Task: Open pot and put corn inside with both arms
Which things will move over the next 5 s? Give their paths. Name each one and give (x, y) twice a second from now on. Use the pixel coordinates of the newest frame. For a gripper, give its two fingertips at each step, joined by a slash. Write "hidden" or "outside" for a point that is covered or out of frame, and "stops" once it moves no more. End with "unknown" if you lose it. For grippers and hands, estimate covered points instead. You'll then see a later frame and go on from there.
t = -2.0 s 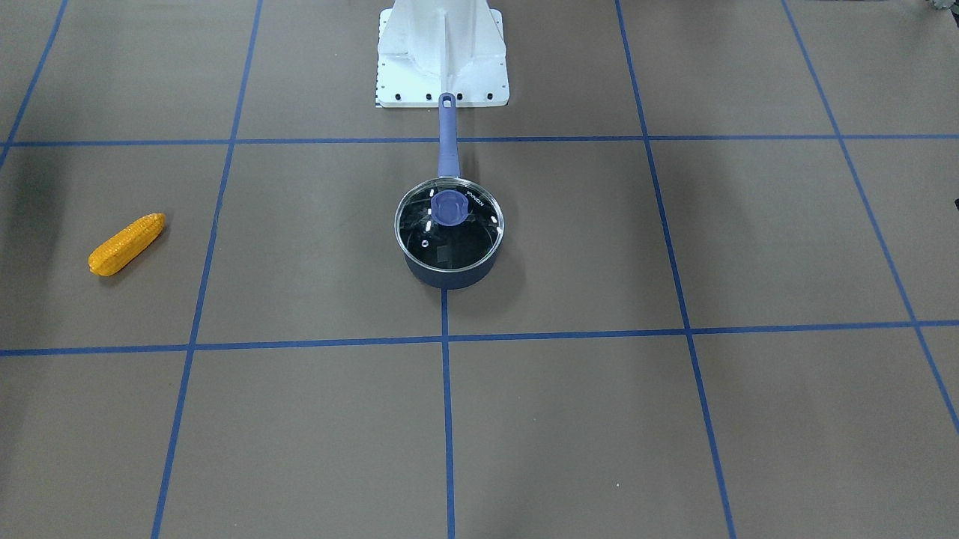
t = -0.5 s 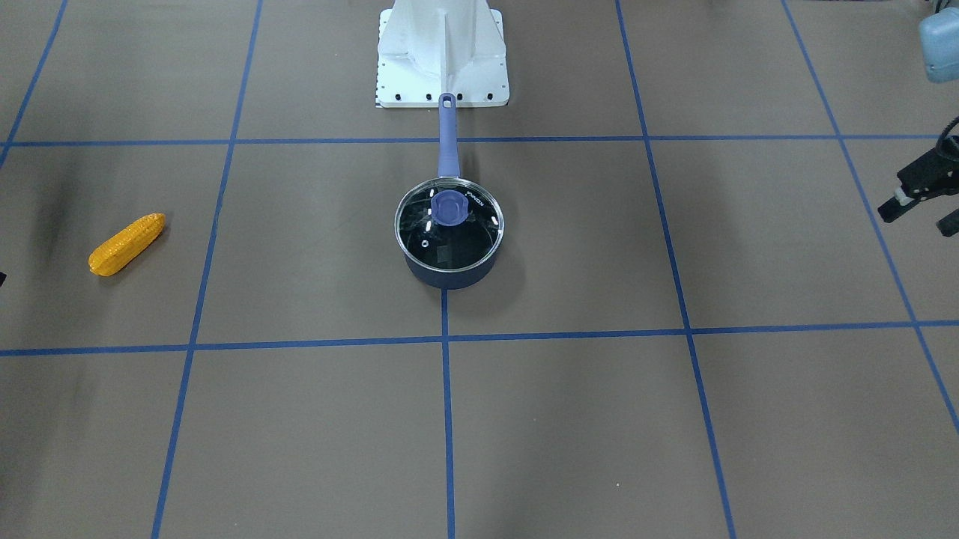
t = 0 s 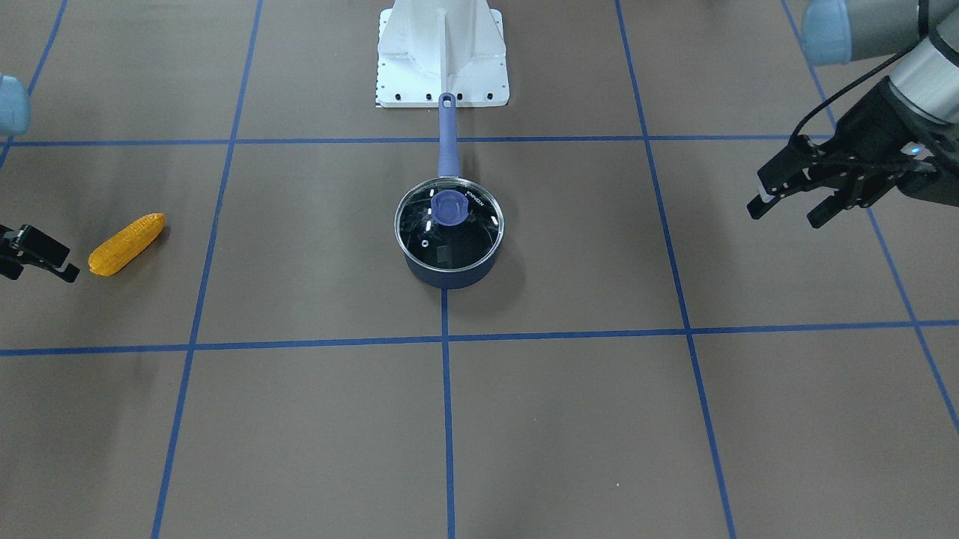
yellow corn cob: (127, 244) (127, 244) (127, 244) (127, 244) (127, 244) (128, 245) (129, 245) (118, 249) (109, 254) (117, 257) (124, 260)
robot's left gripper: (809, 225)/(753, 217) (692, 219)/(635, 214) (595, 203)/(535, 202) (533, 207)/(471, 206) (502, 206)/(442, 205) (490, 210)/(430, 210) (485, 215)/(427, 215) (478, 214)/(422, 214) (478, 218)/(426, 219) (467, 219)/(429, 218) (464, 217)/(427, 215)
robot's right gripper: (76, 278)/(24, 275) (113, 249)/(62, 244) (125, 232)/(73, 228) (138, 237)/(87, 233) (147, 252)/(96, 248) (146, 252)/(110, 250) (140, 252)/(120, 251) (127, 254)/(107, 253) (119, 263)/(100, 261) (119, 266)/(99, 264) (129, 270)/(109, 267)

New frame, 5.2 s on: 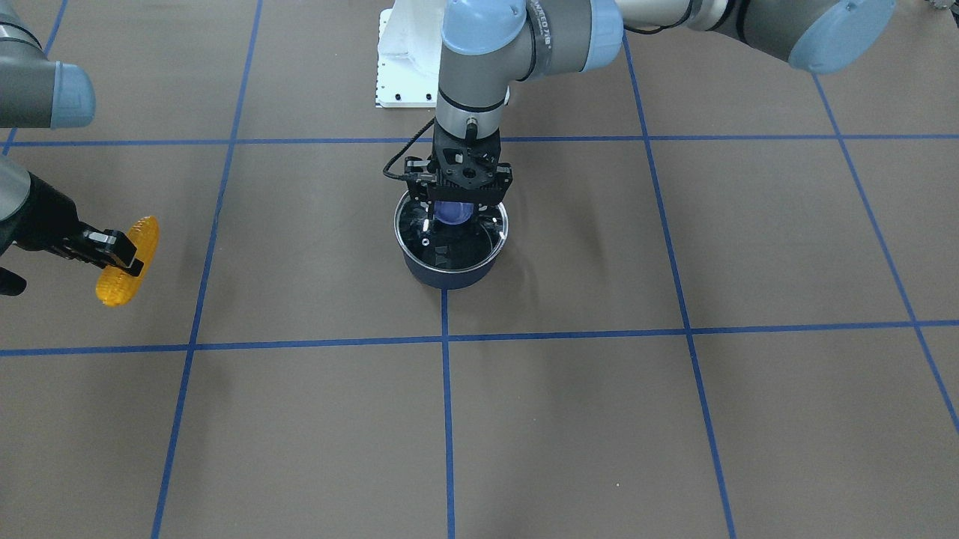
yellow corn cob: (127, 262) (195, 254) (281, 241) (346, 228) (396, 215) (427, 211) (433, 216) (446, 232) (451, 241) (444, 240) (442, 240)
glass lid with blue knob: (453, 226) (523, 232) (610, 240) (675, 243) (724, 243) (756, 239) (764, 232) (768, 232) (769, 235) (766, 242) (764, 245)
robot's left gripper: (470, 219)/(433, 216) (543, 221)/(505, 215) (640, 233)/(603, 224) (723, 253)/(687, 242) (762, 251)/(729, 238) (780, 239)/(749, 226) (788, 232)/(757, 219) (791, 231)/(760, 219) (792, 236)/(761, 224) (789, 243)/(758, 232) (792, 246)/(754, 232)
robot's right gripper: (140, 271)/(119, 268) (203, 269)/(181, 264) (303, 253)/(282, 249) (380, 230)/(358, 226) (420, 216)/(398, 213) (440, 217)/(420, 214) (444, 223)/(424, 219) (459, 223)/(425, 218) (463, 232)/(408, 224) (455, 236)/(398, 228) (453, 235)/(395, 228)

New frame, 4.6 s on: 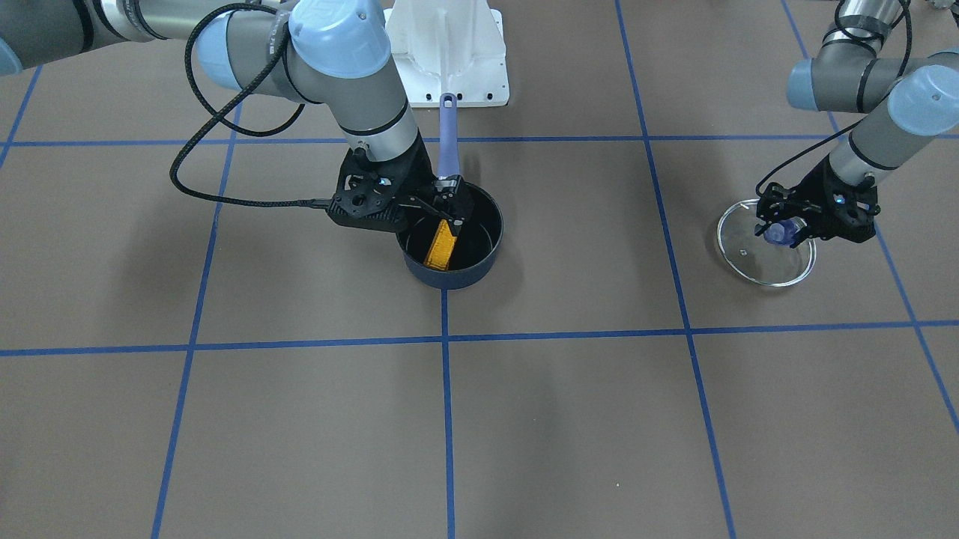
robot's left gripper: (789, 244)/(758, 233) (792, 246)/(754, 232) (799, 255)/(750, 237) (878, 275)/(824, 252) outside/(917, 255) outside outside outside stops
robot's right gripper: (454, 236)/(397, 229) (452, 235)/(394, 229) (390, 263)/(329, 258) (230, 313)/(163, 314) (70, 323)/outside (1, 308)/outside outside outside outside outside outside

